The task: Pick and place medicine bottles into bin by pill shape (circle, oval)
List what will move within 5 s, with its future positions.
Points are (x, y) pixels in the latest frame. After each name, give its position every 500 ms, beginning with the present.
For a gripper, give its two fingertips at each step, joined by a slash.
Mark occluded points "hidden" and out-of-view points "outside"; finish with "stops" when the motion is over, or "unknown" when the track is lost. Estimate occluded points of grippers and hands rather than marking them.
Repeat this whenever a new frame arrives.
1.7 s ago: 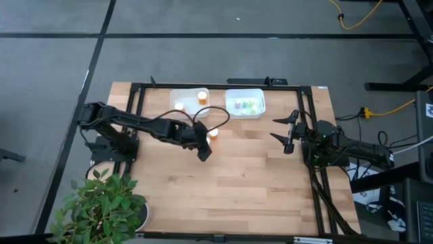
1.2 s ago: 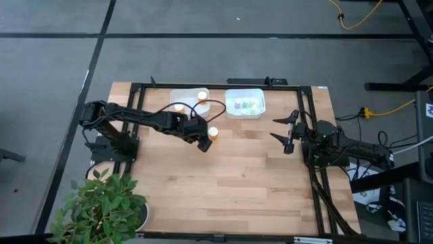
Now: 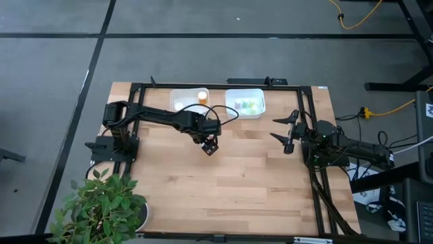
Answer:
orange pill bottle with white cap: (206, 143) (206, 143) (205, 143) (203, 134) (196, 110) (192, 98) (193, 100) stops
robot's left gripper: (201, 137)/(208, 145) (203, 138)/(210, 146) (203, 138)/(209, 145) (198, 136)/(204, 142) (190, 97)/(197, 101) (189, 94)/(196, 98) (192, 95)/(198, 99) (191, 94)/(198, 99) (189, 92)/(198, 98) (206, 111)/(212, 119) (215, 133)/(214, 144)

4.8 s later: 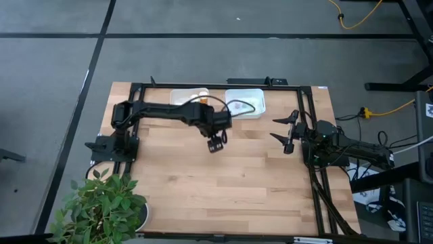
orange pill bottle with white cap: hidden hidden hidden hidden (213, 134) (213, 134) hidden hidden hidden hidden (186, 109)
robot's left gripper: (213, 130)/(216, 140) (214, 126)/(214, 136) (214, 123)/(214, 134) (213, 123)/(213, 136) (212, 126)/(211, 139) (212, 126)/(212, 138) (214, 127)/(214, 138) (210, 126)/(211, 133) (189, 103)/(192, 111) (186, 100)/(189, 106) (186, 104)/(190, 110)

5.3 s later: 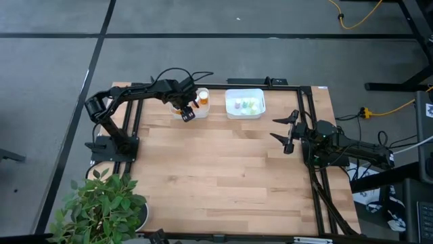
robot's left gripper: (185, 105)/(188, 112) (186, 101)/(191, 110) (188, 93)/(195, 102) (182, 110)/(185, 121) (178, 113)/(181, 124) (174, 121)/(174, 132) (171, 118)/(174, 128) stops

